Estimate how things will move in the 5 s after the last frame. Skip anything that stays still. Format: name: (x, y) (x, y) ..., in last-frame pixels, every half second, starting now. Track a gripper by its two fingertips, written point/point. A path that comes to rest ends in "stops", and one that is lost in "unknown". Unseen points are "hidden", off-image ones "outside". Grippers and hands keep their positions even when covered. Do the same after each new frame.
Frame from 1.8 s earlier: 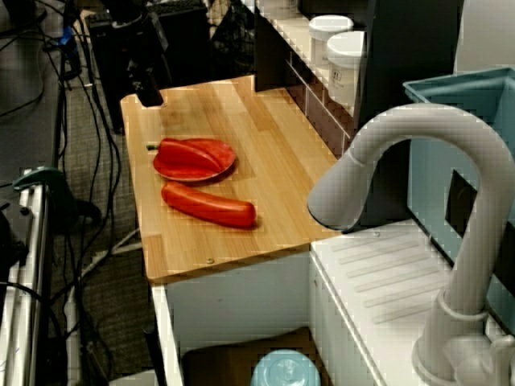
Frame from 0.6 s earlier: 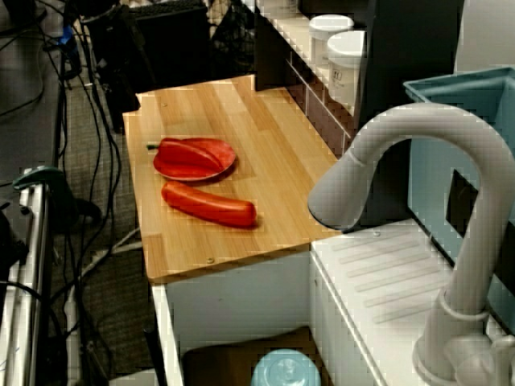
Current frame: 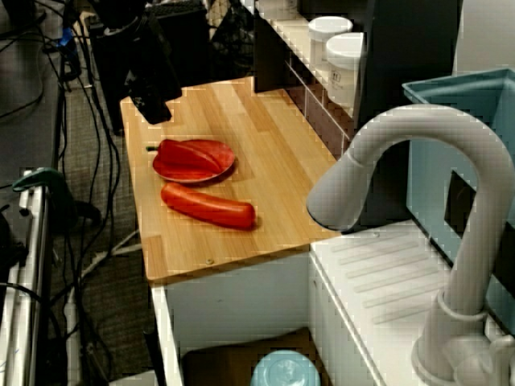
red chili pepper: (185, 154) (185, 154) (180, 154) (176, 153) (173, 141) (173, 103) (187, 59) (205, 67) (212, 81) (209, 102) (209, 108)
black robot gripper: (160, 121)/(174, 96) (160, 142)/(175, 117) (171, 165)/(183, 137) (175, 170)/(184, 144) (171, 154)/(180, 131) (170, 116)/(181, 95) (183, 71)/(192, 52) (202, 80)/(208, 60) (209, 94)/(214, 74) (210, 107)/(214, 84) (204, 101)/(211, 79)

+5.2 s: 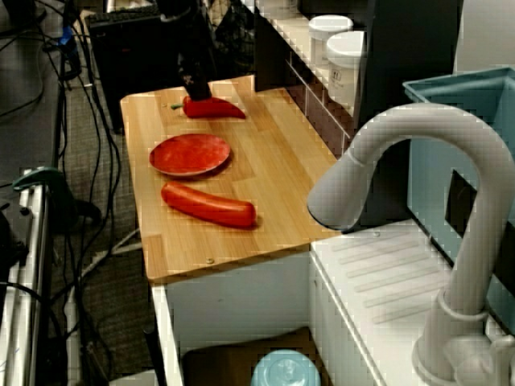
red sausage: (208, 206) (208, 206) (208, 206) (208, 206) (208, 206) (208, 206) (208, 206) (211, 202) (211, 185) (204, 141) (196, 88)
black robot gripper: (201, 97)/(209, 76) (179, 103)/(194, 82) (159, 123)/(181, 100) (153, 144)/(180, 118) (154, 154)/(184, 129) (170, 179)/(197, 151) (176, 201)/(204, 173) (185, 211)/(206, 182) (184, 196)/(200, 170) (177, 153)/(193, 129) (170, 102)/(184, 79)

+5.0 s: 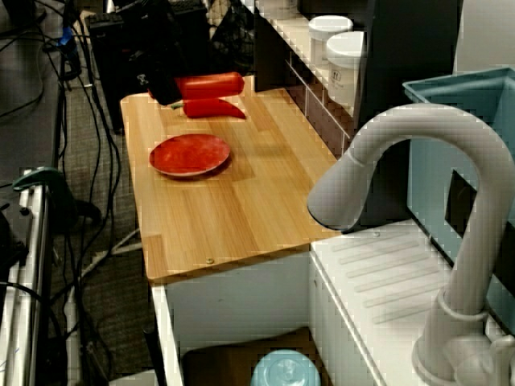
red sausage: (196, 88) (194, 114) (194, 137) (196, 150) stops
black robot gripper: (170, 102)/(184, 79) (170, 127)/(182, 105) (170, 145)/(182, 122) (169, 143)/(183, 120) (167, 112)/(180, 91) (175, 96)/(187, 77) (190, 102)/(198, 81) (198, 110)/(203, 89) (199, 110)/(205, 92) (199, 107)/(205, 92) (188, 98)/(196, 84)

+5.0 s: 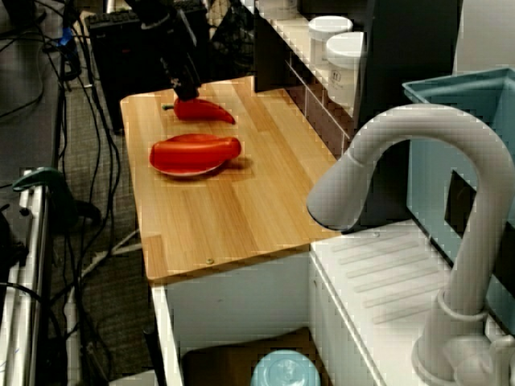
red chili pepper: (200, 110) (200, 110) (200, 110) (200, 110) (200, 110) (200, 110) (201, 108) (201, 103) (197, 87) (192, 64) (188, 65)
black robot gripper: (188, 98)/(196, 84) (179, 84)/(192, 69) (171, 88)/(184, 70) (166, 97)/(178, 78) (174, 103)/(184, 81) (187, 111)/(194, 88) (193, 115)/(199, 93) (194, 111)/(199, 92) (190, 94)/(196, 76) (184, 72)/(192, 54) (178, 73)/(188, 55)

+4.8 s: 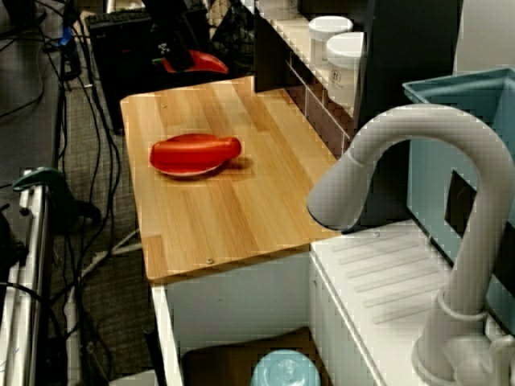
red chili pepper: (192, 62) (183, 71) (176, 93) (172, 129) (176, 166) (187, 179) (199, 192) stops
black robot gripper: (183, 69)/(192, 51) (171, 80)/(183, 61) (161, 103)/(179, 82) (158, 140)/(178, 118) (160, 177)/(182, 154) (172, 189)/(192, 164) (184, 200)/(203, 174) (178, 170)/(196, 145) (171, 139)/(190, 117) (176, 134)/(191, 113) (180, 154)/(193, 130)

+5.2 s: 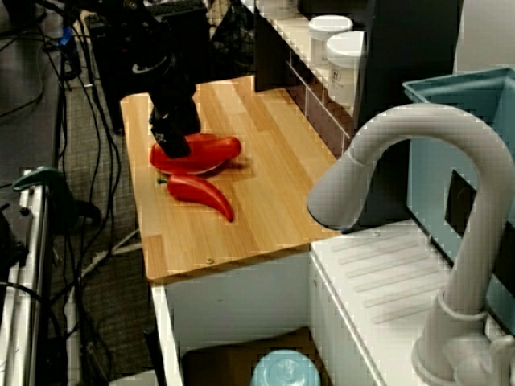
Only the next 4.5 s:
red sausage: (196, 153) (198, 152) (196, 150) (194, 124) (191, 96) (190, 72) (191, 51) (190, 47) (185, 52) (182, 55)
black robot gripper: (179, 156)/(192, 132) (184, 167)/(194, 138) (183, 166)/(192, 138) (182, 139)/(190, 113) (179, 113)/(187, 88) (177, 87)/(187, 64) (179, 67)/(188, 44) (176, 64)/(186, 40) (171, 72)/(180, 46) (167, 78)/(175, 50)

